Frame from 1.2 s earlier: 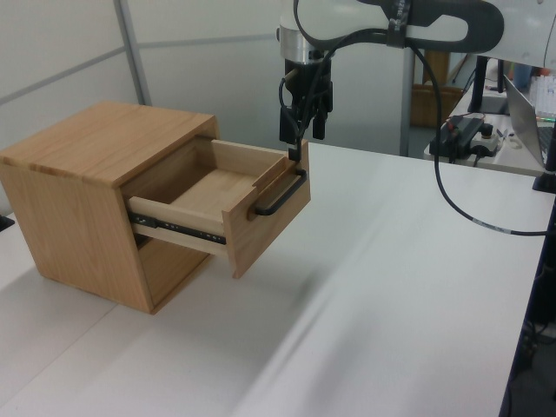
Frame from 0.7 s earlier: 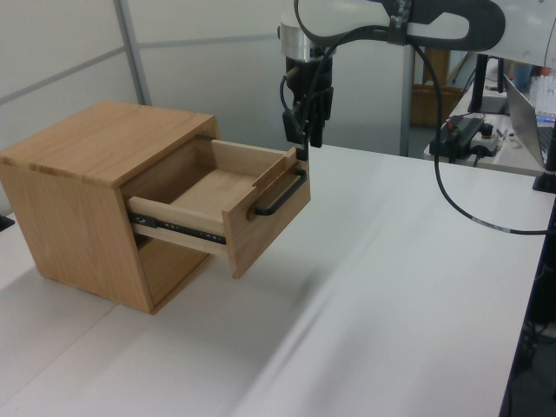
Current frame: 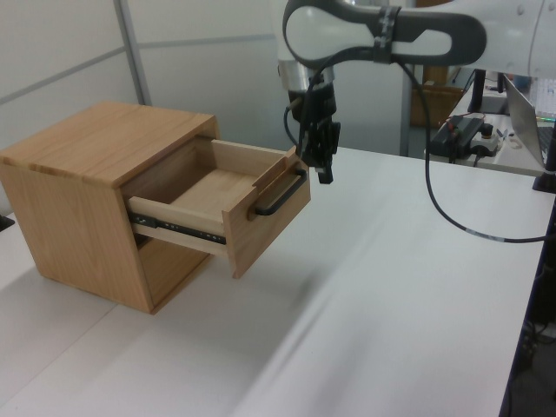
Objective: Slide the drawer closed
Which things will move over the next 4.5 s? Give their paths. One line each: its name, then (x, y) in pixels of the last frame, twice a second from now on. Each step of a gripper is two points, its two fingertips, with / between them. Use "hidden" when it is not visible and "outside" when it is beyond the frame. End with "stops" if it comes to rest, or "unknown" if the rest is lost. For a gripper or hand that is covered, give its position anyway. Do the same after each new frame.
wooden drawer with black handle: (222, 196) (222, 196) (219, 196) (201, 191) (166, 183) (138, 177) stops
gripper: (326, 182)/(326, 182) (317, 196)/(316, 196) (298, 197)/(298, 198) (278, 189)/(278, 189) (230, 184)/(230, 184) (198, 183)/(198, 183) (191, 185)/(191, 185) (216, 166)/(216, 166) (282, 163)/(282, 163) (302, 155)/(293, 164)

